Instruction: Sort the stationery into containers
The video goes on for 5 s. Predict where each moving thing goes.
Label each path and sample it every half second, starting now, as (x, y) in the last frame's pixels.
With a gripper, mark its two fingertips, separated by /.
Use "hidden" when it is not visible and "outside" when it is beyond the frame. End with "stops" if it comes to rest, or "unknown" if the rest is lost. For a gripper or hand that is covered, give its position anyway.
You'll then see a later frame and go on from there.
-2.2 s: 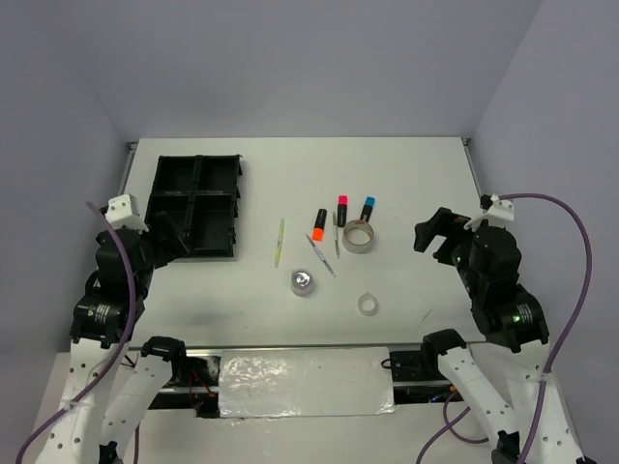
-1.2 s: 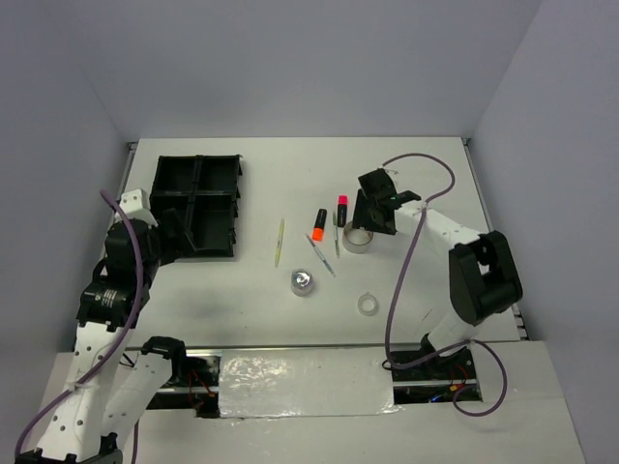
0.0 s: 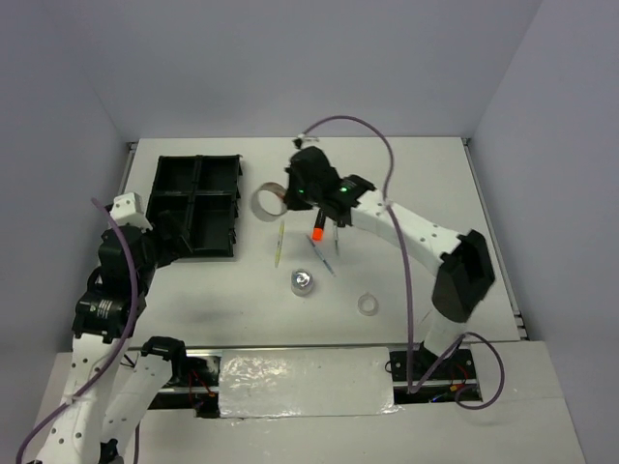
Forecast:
large brown tape roll: (269, 202) (219, 202) (209, 209) (212, 231) stops
small clear tape roll: (368, 304) (368, 304) (368, 304) (368, 304) (368, 304) (368, 304) (368, 304) hidden hidden hidden (201, 211)
robot's left gripper: (150, 242)/(185, 230) (143, 243)/(178, 230) (144, 243)/(179, 230) (144, 243)/(180, 230) (160, 239)/(194, 229) (302, 258)/(334, 268) (351, 284)/(372, 295) (349, 295)/(362, 302) (336, 279)/(336, 279) (201, 220)/(201, 220) (195, 221)/(198, 220)
robot's right gripper: (287, 200)/(287, 200) (226, 200)/(226, 200) (221, 199)/(227, 198) (225, 202)/(239, 198) (337, 238)/(363, 237) (417, 246)/(448, 257) (425, 264)/(457, 273) (420, 270)/(453, 276) (418, 271)/(451, 276) (406, 269)/(439, 272) (398, 268)/(431, 269)

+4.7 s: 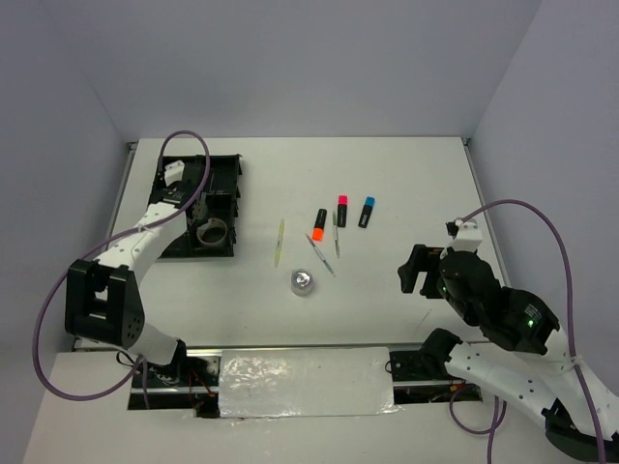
small clear tape roll: (200, 209) (202, 213) (210, 234) stops
small clear jar of clips: (302, 282) (302, 282) (302, 282) (302, 282) (302, 282) (302, 282) (302, 281) (301, 280) (250, 215) (207, 152) (180, 150)
robot's left gripper: (193, 222)/(193, 222) (198, 226)/(201, 224) (191, 230)/(215, 219) (276, 243)/(308, 248) (292, 269)/(322, 278) (287, 269)/(318, 277) (284, 267)/(315, 275) (289, 269)/(313, 275) (261, 229)/(284, 230) (189, 142)/(210, 132) (150, 151)/(169, 139)
robot's right gripper: (400, 268)/(433, 269) (396, 268)/(430, 268) (393, 267)/(426, 267) (381, 266)/(416, 265) (382, 267)/(417, 266) (381, 269)/(415, 267) (381, 269)/(415, 267) (380, 269)/(415, 267) (379, 270)/(414, 267) (364, 271)/(397, 267) (355, 273)/(388, 266)

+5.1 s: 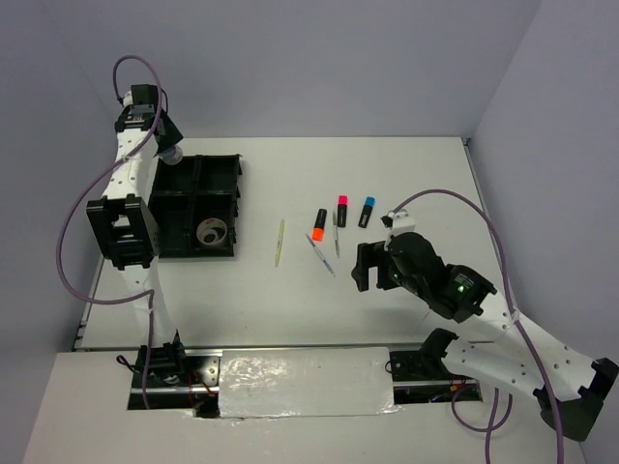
small clear jar of clips: (170, 153) (178, 176) (176, 177) (176, 177) (176, 177) (176, 177) (176, 177) (176, 177) (176, 177) hidden (176, 177)
blue-capped black highlighter: (367, 212) (367, 212) hidden (367, 212) (368, 215) (360, 226) (310, 228) (295, 229) (284, 214) (214, 153) (214, 179)
robot's left gripper: (155, 153)/(173, 142) (158, 166)/(181, 152) (162, 153)/(190, 136) (192, 238)/(225, 230) (182, 243)/(216, 237) (238, 224)/(265, 219) (282, 208)/(303, 201) (289, 210)/(301, 206) (286, 197)/(291, 196) (206, 142)/(212, 140) (194, 155)/(221, 145)
robot's right gripper: (354, 272)/(386, 265) (352, 270)/(385, 262) (341, 262)/(372, 254) (358, 209)/(378, 211) (369, 212)/(372, 212) (362, 226)/(370, 227) (304, 229)/(312, 227) (289, 226)/(296, 224) (280, 220)/(299, 215) (335, 212)/(357, 214) (336, 220)/(359, 222)

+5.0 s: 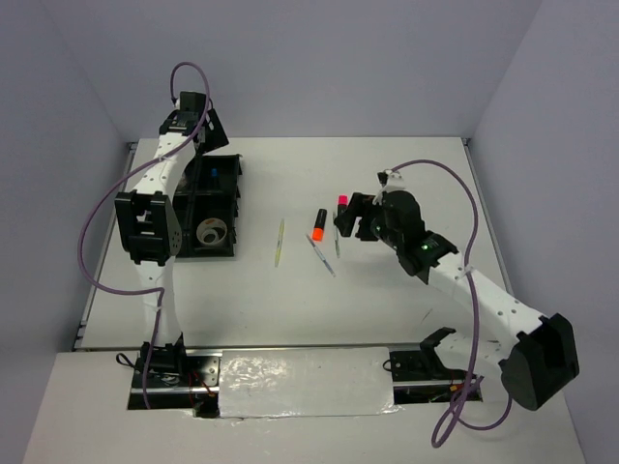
pink-capped black highlighter: (341, 211) (341, 211) (345, 213) (349, 217) (320, 218) (307, 218) (281, 189) (216, 163) (213, 163) (227, 178) (228, 179)
robot's left gripper: (194, 155)/(220, 145) (187, 172)/(216, 158) (207, 198)/(236, 187) (227, 192)/(256, 184) (286, 195)/(304, 189) (300, 197)/(310, 194) (282, 171)/(286, 170) (195, 143)/(200, 142) (191, 151)/(218, 145) (194, 168)/(225, 157) (184, 213)/(218, 207)
robot's right gripper: (336, 219)/(360, 221) (336, 215)/(354, 217) (341, 210)/(354, 211) (346, 217)/(354, 218) (318, 218)/(326, 217) (302, 217)/(310, 215) (294, 211)/(322, 206) (332, 217)/(360, 214) (324, 226)/(352, 224) (315, 212)/(341, 216) (312, 215)/(328, 217)

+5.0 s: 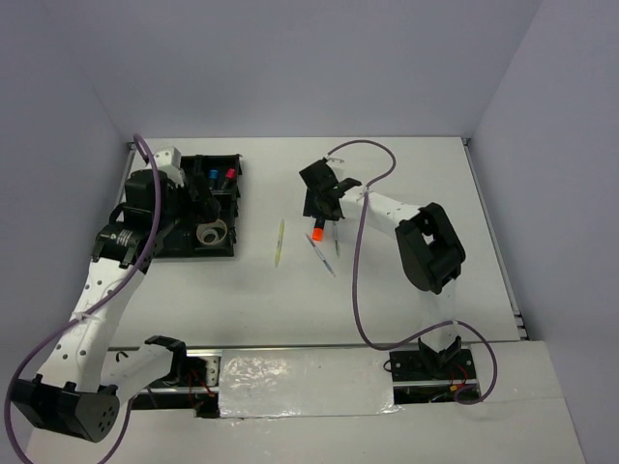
orange-capped black highlighter: (319, 224) (319, 224) (311, 224) (282, 223) (277, 228) (243, 175) (213, 169) (219, 175) stops
thin green pen: (336, 234) (336, 234) (336, 234) (336, 234) (336, 234) (336, 234) (336, 234) (336, 234) (336, 234) (331, 241) (286, 240)
robot's left gripper: (184, 209)/(218, 204) (189, 233)/(221, 229) (205, 227)/(234, 223) (251, 203)/(267, 195) (276, 213)/(284, 209) (237, 160)/(240, 159) (204, 158)/(210, 156) (193, 158)/(221, 147) (187, 186)/(218, 178) (227, 226)/(251, 221) (271, 218)/(286, 214)
robot's right gripper: (311, 213)/(327, 215) (313, 225)/(328, 227) (311, 223)/(320, 224) (279, 224)/(288, 222) (273, 228)/(281, 224) (290, 226)/(321, 220) (330, 232)/(362, 228) (325, 237)/(353, 234) (329, 235)/(345, 234) (335, 241)/(336, 241) (280, 234)/(282, 234)

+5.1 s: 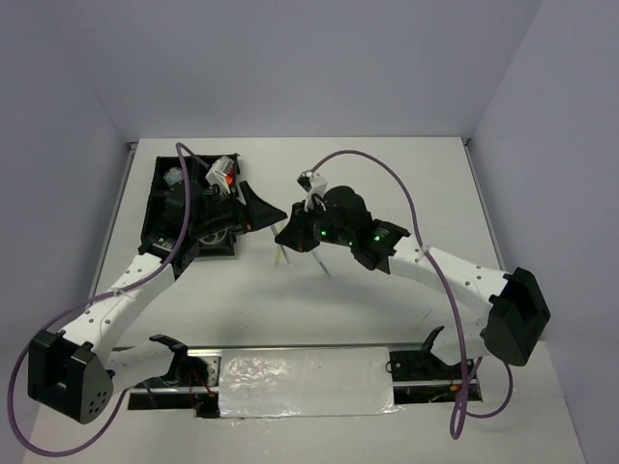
thin green pen: (279, 240) (231, 223) (181, 204) (177, 214) (173, 224) (171, 229) hidden hidden hidden hidden (171, 229)
thin blue pen: (317, 256) (317, 256) (317, 256) (317, 256) (317, 256) (317, 256) (316, 256) (301, 259) (275, 256) (255, 243) (159, 202)
robot's left gripper: (271, 218)/(286, 214) (262, 209)/(265, 209) (169, 187)/(172, 186) (151, 197)/(154, 196) (143, 211)/(168, 198) (159, 205)/(193, 193) (176, 238)/(207, 228) (243, 231)/(264, 225) (269, 226)/(274, 224) (250, 211)/(253, 210) (140, 179)/(142, 177)
robot's right gripper: (277, 237)/(279, 237) (269, 238)/(294, 226) (322, 226)/(350, 219) (320, 237)/(348, 229) (318, 239)/(345, 231) (314, 252)/(333, 247) (315, 254)/(318, 253) (298, 254)/(298, 254) (274, 251)/(274, 251) (267, 247)/(287, 240) (300, 238)/(324, 233)

